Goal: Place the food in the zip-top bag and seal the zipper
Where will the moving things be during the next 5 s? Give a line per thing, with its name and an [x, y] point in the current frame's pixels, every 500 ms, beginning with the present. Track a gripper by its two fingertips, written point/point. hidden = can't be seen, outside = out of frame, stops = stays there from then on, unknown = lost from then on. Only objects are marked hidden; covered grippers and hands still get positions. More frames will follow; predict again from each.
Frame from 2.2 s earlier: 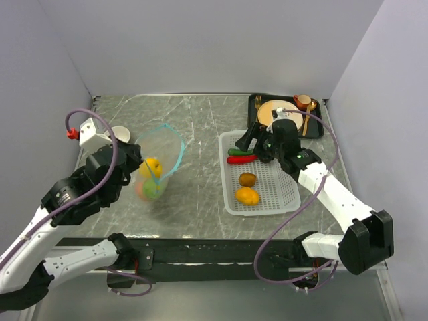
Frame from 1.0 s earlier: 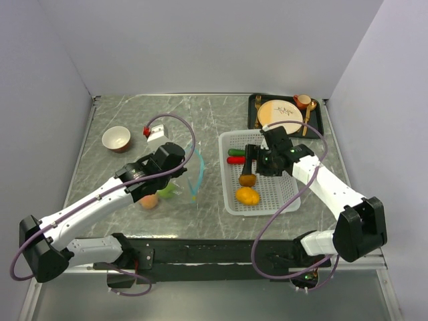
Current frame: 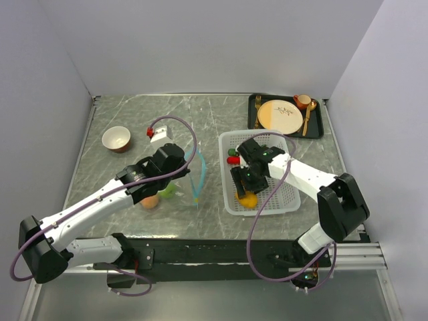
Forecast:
orange mango: [246, 198] [245, 185] [244, 178] [243, 178] [241, 175] [235, 165] [221, 159] [202, 166] [194, 168] [189, 171] [185, 174]
robot's right gripper: [239, 197]/[254, 193] [240, 182]/[251, 181] [236, 174]/[253, 174] [235, 177]/[250, 176] [234, 177]/[248, 175] [233, 162]/[246, 161] [215, 159]/[227, 159] [197, 167]/[209, 166] [189, 170]/[200, 170] [181, 170]/[192, 170] [181, 170]/[196, 168]

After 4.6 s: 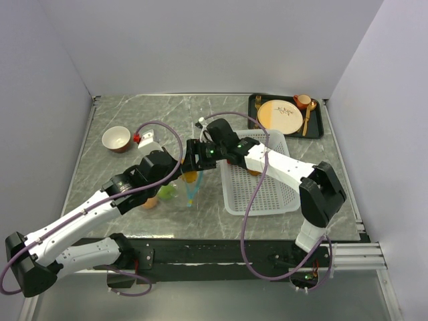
orange mango: [189, 171] [183, 175] [177, 179] stops
brown kiwi: [253, 168] [253, 168] [253, 168] [254, 168] [254, 168] [250, 169] [247, 171] [246, 171] [247, 171] [243, 161] [224, 163]
robot's right gripper: [180, 171]/[193, 170] [188, 166]/[205, 165] [241, 156]/[261, 160] [248, 162]/[268, 167] [246, 166]/[263, 170] [244, 167]/[257, 170] [241, 170]/[258, 174] [240, 166]/[256, 170] [241, 168]/[253, 172] [237, 157]/[249, 161] [219, 161]/[229, 162]

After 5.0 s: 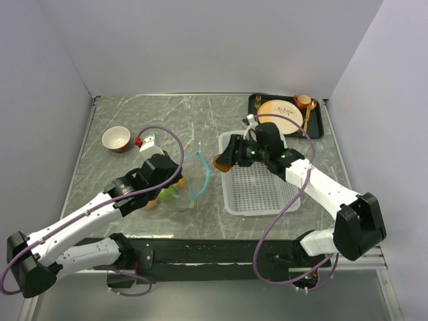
brown kiwi: [223, 163] [205, 167] [192, 170] [188, 172] [187, 177] stops
robot's right gripper: [217, 161]/[227, 161] [197, 166]/[208, 165] [184, 169]/[195, 168] [180, 172]/[193, 169] [188, 167]/[205, 164] [240, 152]/[261, 157] [254, 155]/[274, 164] [255, 149]/[273, 158] [257, 147]/[272, 155] [258, 150]/[270, 156] [256, 157]/[269, 163]

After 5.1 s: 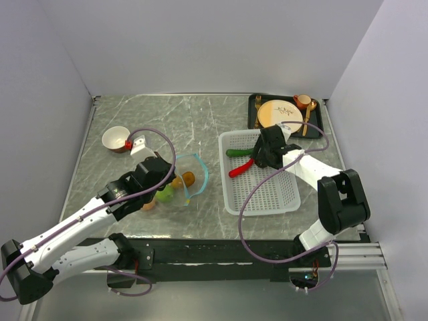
dark round fruit: [261, 160] [261, 160] [261, 159] [260, 158] [247, 156] [223, 160] [207, 170] [194, 175] [188, 177] [186, 180] [172, 193]
robot's right gripper: [255, 156]/[270, 163] [256, 156]/[273, 164] [254, 157]/[270, 164] [255, 156]/[268, 162] [246, 151]/[259, 156] [218, 161]/[230, 160] [202, 175]/[213, 170] [189, 180]/[200, 174] [182, 181]/[193, 175] [180, 184]/[192, 177] [184, 176]/[199, 170]

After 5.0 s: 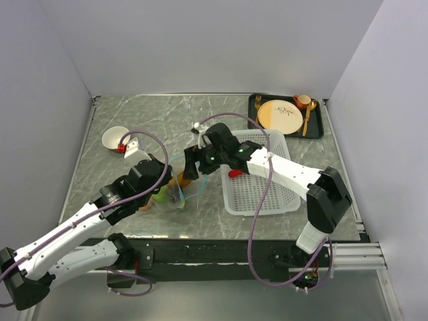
red chili pepper: [245, 167] [245, 167] [245, 167] [246, 167] [249, 169] [252, 170] [251, 169] [251, 170] [252, 168] [245, 162] [231, 163]
robot's right gripper: [184, 177]/[198, 170] [229, 150]/[247, 153] [236, 161]/[253, 166] [239, 166]/[252, 170] [245, 169]/[252, 170] [249, 173]/[263, 174] [246, 176]/[259, 175] [249, 177]/[254, 177] [252, 177]/[257, 177] [248, 172]/[253, 171] [230, 174]/[234, 172]

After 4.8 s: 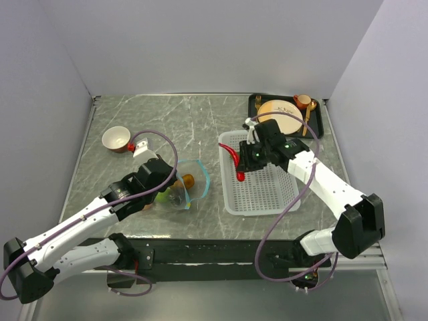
red chili pepper: [235, 159] [222, 171] [209, 176] [197, 176] [191, 172] [189, 171] [188, 171] [188, 172] [186, 174] [181, 177] [181, 183]
robot's right gripper: [237, 170]/[242, 169] [225, 178]/[229, 176] [217, 194]/[220, 190] [202, 184]/[206, 181] [192, 177]/[196, 175] [188, 177]/[193, 175] [190, 179]/[194, 177] [190, 176]/[195, 175] [186, 176]/[191, 175] [179, 181]/[186, 179] [179, 180]/[194, 175]

